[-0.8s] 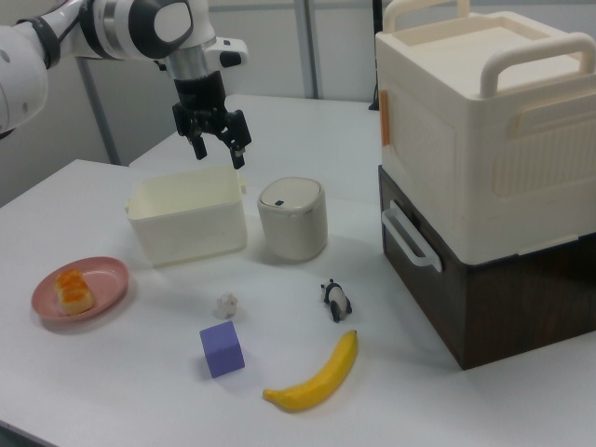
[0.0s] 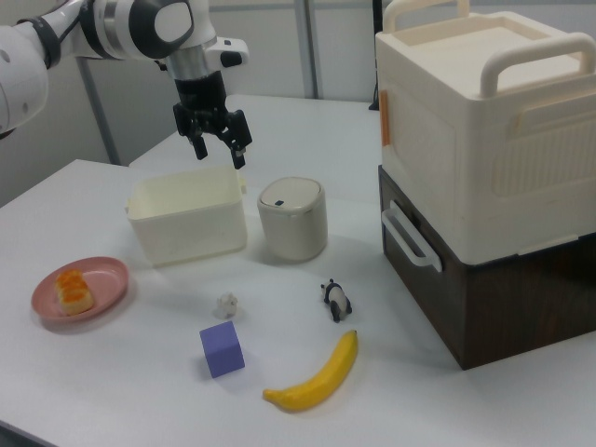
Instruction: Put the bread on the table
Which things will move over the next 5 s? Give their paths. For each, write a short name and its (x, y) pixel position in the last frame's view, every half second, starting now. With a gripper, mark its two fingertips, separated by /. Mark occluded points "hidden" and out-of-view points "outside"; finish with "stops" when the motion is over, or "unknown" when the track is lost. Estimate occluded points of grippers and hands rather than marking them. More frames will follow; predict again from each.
gripper: (239, 166)/(205, 158) (237, 166)/(202, 157) (245, 167)/(211, 158) (233, 172)/(194, 165) (195, 176)/(152, 173) (128, 208)/(82, 216) (88, 243)/(46, 255) (88, 269)/(49, 284) (76, 279)/(36, 295) (88, 278)/(50, 293) (79, 289)/(71, 292)

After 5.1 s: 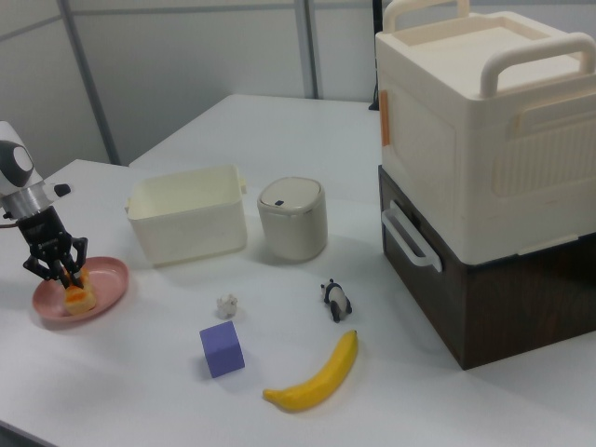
golden bread roll: (78, 291) (107, 261) (135, 231) (168, 231) (204, 258) (198, 275) (182, 290) stops
gripper: (79, 289)/(72, 292) (84, 260)/(77, 262) (100, 215)/(93, 218) (199, 228)/(191, 229) (216, 261)/(209, 261) (194, 270)/(185, 272) (201, 258)/(162, 269) (223, 191)/(180, 195) (233, 177)/(196, 171) (242, 163)/(206, 154) (239, 164)/(203, 155)

